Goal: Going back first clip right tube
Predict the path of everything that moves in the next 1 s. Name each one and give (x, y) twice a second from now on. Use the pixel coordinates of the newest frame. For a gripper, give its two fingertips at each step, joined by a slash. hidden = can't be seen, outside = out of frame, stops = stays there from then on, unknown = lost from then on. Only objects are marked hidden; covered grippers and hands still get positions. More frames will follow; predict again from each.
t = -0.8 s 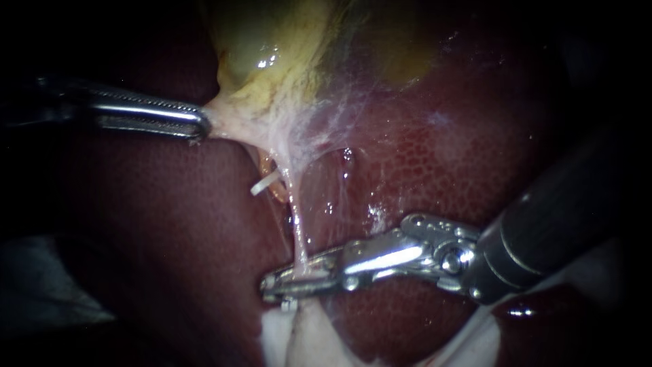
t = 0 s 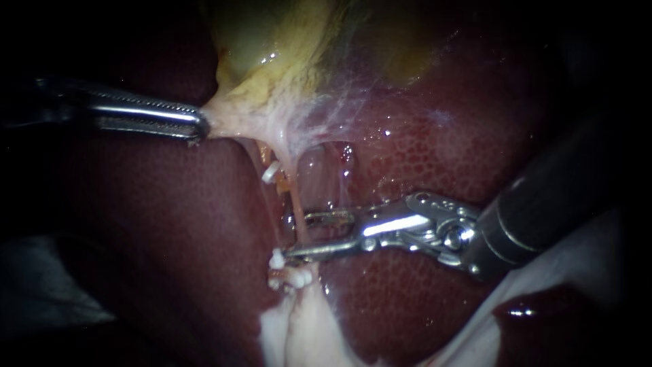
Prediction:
right gripper: (300, 218)/(284, 254) (354, 200)/(346, 254) (399, 175)/(395, 236)

